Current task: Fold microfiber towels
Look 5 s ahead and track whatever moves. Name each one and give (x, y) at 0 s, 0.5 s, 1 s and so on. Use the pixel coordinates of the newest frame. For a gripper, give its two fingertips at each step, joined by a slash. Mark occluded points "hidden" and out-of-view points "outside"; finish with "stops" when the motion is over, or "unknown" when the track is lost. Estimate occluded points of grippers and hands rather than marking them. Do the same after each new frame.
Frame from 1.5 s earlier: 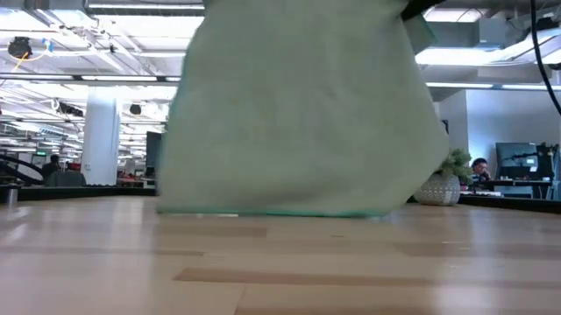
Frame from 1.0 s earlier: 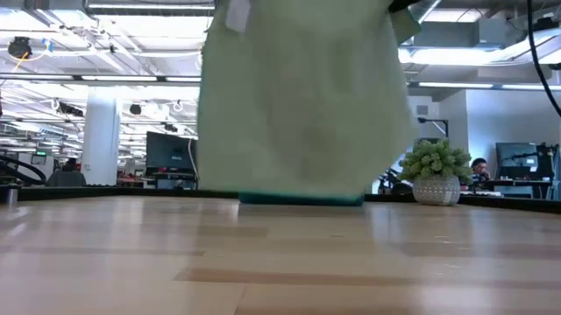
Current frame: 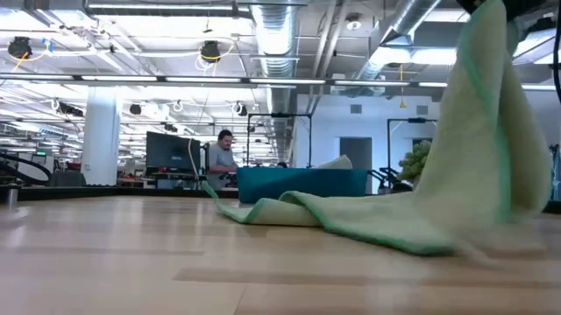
green microfiber towel: (443, 179) (445, 186) (447, 194) (449, 198) (449, 198) (449, 198) (450, 194) (450, 191) (448, 189) (448, 190) (434, 203)
robot's left gripper: outside (137, 28)/(137, 28) (157, 21)/(157, 21) (175, 72)/(175, 72) (239, 58)/(239, 58) (261, 71)/(261, 71) (280, 71)/(280, 71) (290, 76)/(290, 76) (292, 83)/(292, 83) (290, 86)/(290, 86) (287, 87)/(287, 87)
robot's right gripper: (489, 26)/(488, 26) (538, 71)/(536, 71) (558, 76)/(538, 83) outside/(526, 86) outside/(526, 86) outside/(525, 85) outside/(523, 80) outside/(513, 58) (539, 41)/(495, 62) (537, 53)/(484, 74) outside

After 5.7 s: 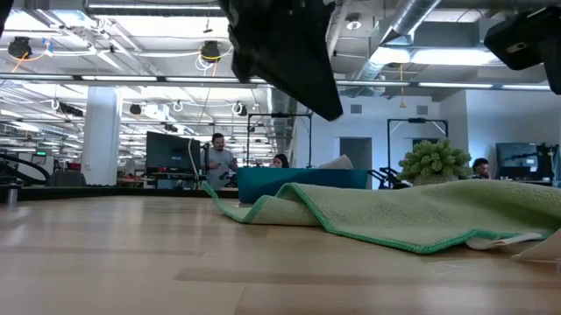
green microfiber towel: (419, 214) (419, 214) (419, 213) (419, 213) (416, 211) (410, 208) (404, 205) (400, 202) (395, 193) (389, 158) (384, 123)
robot's left gripper: (337, 114)/(337, 114) (356, 139)/(357, 139) (414, 195)/(417, 203) (425, 228)/(428, 242) (399, 256)/(402, 268) (370, 261)/(370, 261) (299, 148)/(299, 148) (260, 141)/(260, 141) (254, 139)/(254, 139) (251, 136)/(251, 136) (275, 15)/(275, 15)
robot's right gripper: outside/(559, 89) outside/(559, 90) outside outside outside outside outside outside outside outside outside

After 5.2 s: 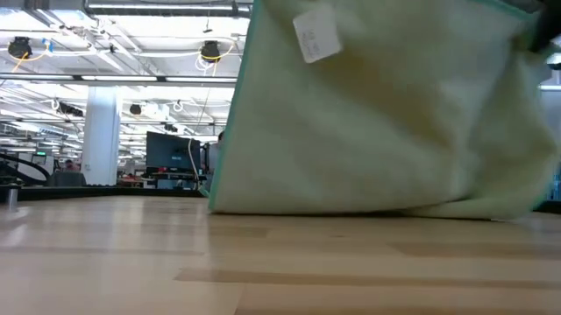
green microfiber towel: (381, 109) (342, 92) (325, 89) (327, 114) (330, 136) (324, 160) (317, 179) (311, 188) (308, 187) (309, 189) (318, 196)
robot's left gripper: outside outside outside outside (156, 16)/(156, 16) (118, 66)/(118, 66) (123, 111)/(123, 111) (153, 128)/(153, 128) (169, 136)/(169, 136) (160, 143)/(160, 143) (160, 147)/(162, 147)
robot's right gripper: (539, 51)/(538, 51) (460, 11)/(460, 11) (434, 6)/(434, 6) (477, 45)/(476, 46) outside outside (542, 155)/(541, 155) (453, 158)/(453, 157) (428, 157)/(428, 157) (414, 158)/(414, 157) (411, 160)/(412, 158)

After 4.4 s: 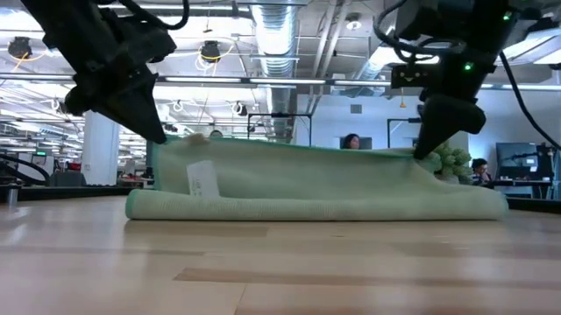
green microfiber towel: (307, 188) (316, 194) (318, 202) (317, 205) (317, 205) (316, 204) (308, 202) (272, 193) (242, 185) (225, 182) (222, 182)
robot's left gripper: (163, 143)/(163, 143) (160, 146)/(161, 146) (160, 151)/(170, 150) (166, 149)/(178, 146) (204, 132)/(205, 128) (201, 152)/(200, 149) (203, 150)/(202, 146) (207, 135)/(209, 130) (172, 84)/(176, 80) (145, 61)/(148, 56) (143, 62)/(146, 57)
robot's right gripper: (418, 158)/(418, 158) (412, 159)/(412, 158) (408, 163)/(410, 158) (423, 172)/(419, 168) (466, 186)/(439, 178) (476, 230)/(450, 214) (436, 196)/(435, 195) (335, 148)/(335, 148) (253, 129)/(253, 128) (209, 139)/(209, 138) (206, 138)/(204, 131)

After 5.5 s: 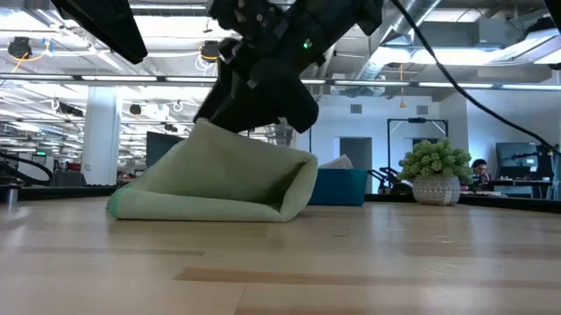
green microfiber towel: (219, 181) (214, 189) (211, 192) (211, 192) (212, 192) (213, 192) (215, 192) (214, 192) stops
robot's left gripper: (140, 63)/(143, 59) (138, 64)/(142, 59) (136, 121)/(141, 121) (177, 176)/(184, 176) (166, 201)/(171, 198) (171, 206)/(174, 203) (176, 203)/(176, 203) (192, 181)/(192, 181) (202, 178)/(202, 179) (192, 182)/(192, 179) (140, 186)/(135, 187)
robot's right gripper: (203, 137)/(197, 120) (221, 149)/(216, 133) (276, 123)/(272, 117) (284, 115)/(276, 110) (288, 111)/(277, 106) (285, 115)/(276, 109) (282, 118)/(275, 113) stops

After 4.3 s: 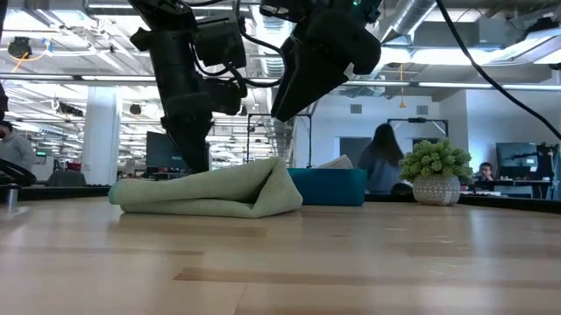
robot's left gripper: (202, 179)/(204, 179) (147, 187)/(144, 185) (151, 186)/(146, 187) (146, 193)/(141, 194) (173, 193)/(169, 194) (194, 197)/(187, 199) (204, 169)/(203, 169) (191, 170)/(190, 171) (169, 164)/(162, 172) (166, 122)/(163, 128) (162, 104)/(163, 104)
robot's right gripper: (281, 119)/(275, 113) (281, 118)/(274, 113) (280, 119)/(274, 114) (280, 119)/(274, 114) (276, 117)/(271, 112) (277, 117)/(271, 112) (277, 118)/(272, 112) (277, 117)/(271, 112) (277, 119)/(272, 113) (292, 128)/(286, 122) (269, 161)/(276, 161)

